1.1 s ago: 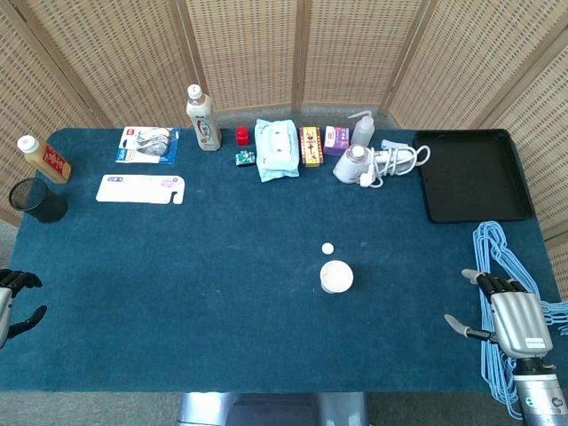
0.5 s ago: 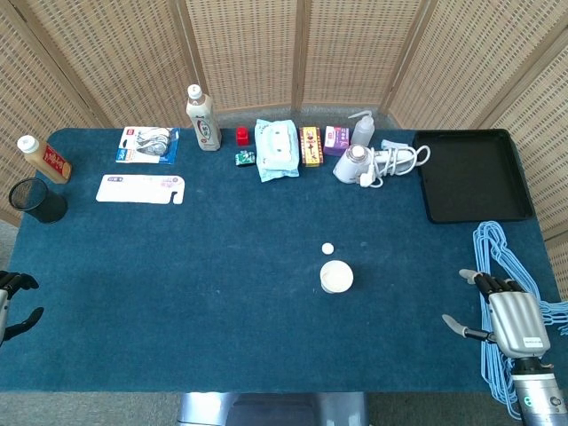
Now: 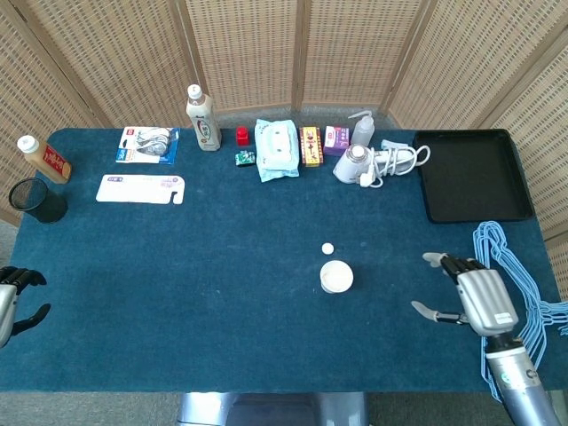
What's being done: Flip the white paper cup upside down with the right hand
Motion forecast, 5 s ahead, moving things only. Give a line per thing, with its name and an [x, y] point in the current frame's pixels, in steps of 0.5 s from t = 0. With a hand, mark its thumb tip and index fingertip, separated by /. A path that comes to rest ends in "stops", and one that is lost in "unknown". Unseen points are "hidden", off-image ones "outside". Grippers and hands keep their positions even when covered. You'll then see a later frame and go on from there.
white paper cup: [336, 277] [336, 277] [336, 277] [336, 277] [336, 278] [336, 278] [331, 275] [329, 268] [337, 261] stops
left robot hand: [48, 305]/[45, 283] [54, 299]/[52, 277] [63, 293]/[61, 270] [68, 290]/[68, 268] [66, 291]/[66, 269] [64, 293]/[63, 271] stops
right robot hand: [412, 303]/[423, 256] [365, 292]/[372, 249] [339, 292]/[345, 252] [327, 297]/[332, 258] [324, 295]/[331, 259] [322, 293]/[333, 262] [316, 285]/[331, 258] [319, 272]/[331, 247] [332, 264]/[338, 236] [327, 283]/[331, 252] [324, 280]/[326, 251]

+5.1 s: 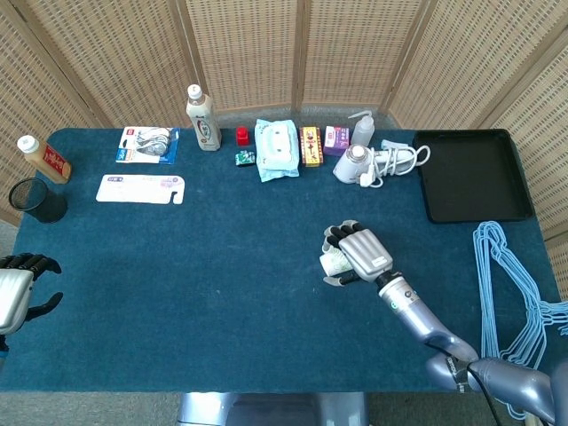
white paper cup: [339, 260] [339, 260] [338, 261] [336, 260] [333, 256] [327, 252] [319, 245] [315, 240] [318, 242] [324, 244] [328, 244]
left robot hand: [61, 294]/[60, 272] [57, 296]/[56, 275] [54, 298]/[52, 277] [50, 301]/[48, 278] [49, 301]/[47, 279] [51, 299]/[49, 277] [48, 299]/[46, 277] [45, 299]/[42, 277] [46, 299]/[43, 277] [49, 298]/[47, 276] [51, 301]/[48, 278]
right robot hand: [324, 279]/[325, 249] [332, 278]/[325, 250] [335, 278]/[323, 251] [334, 278]/[319, 252] [332, 274]/[318, 249] [324, 267]/[319, 240] [313, 257]/[312, 231] [309, 250]/[308, 226] [313, 251]/[316, 226] [322, 248]/[329, 221] [335, 244]/[336, 214]

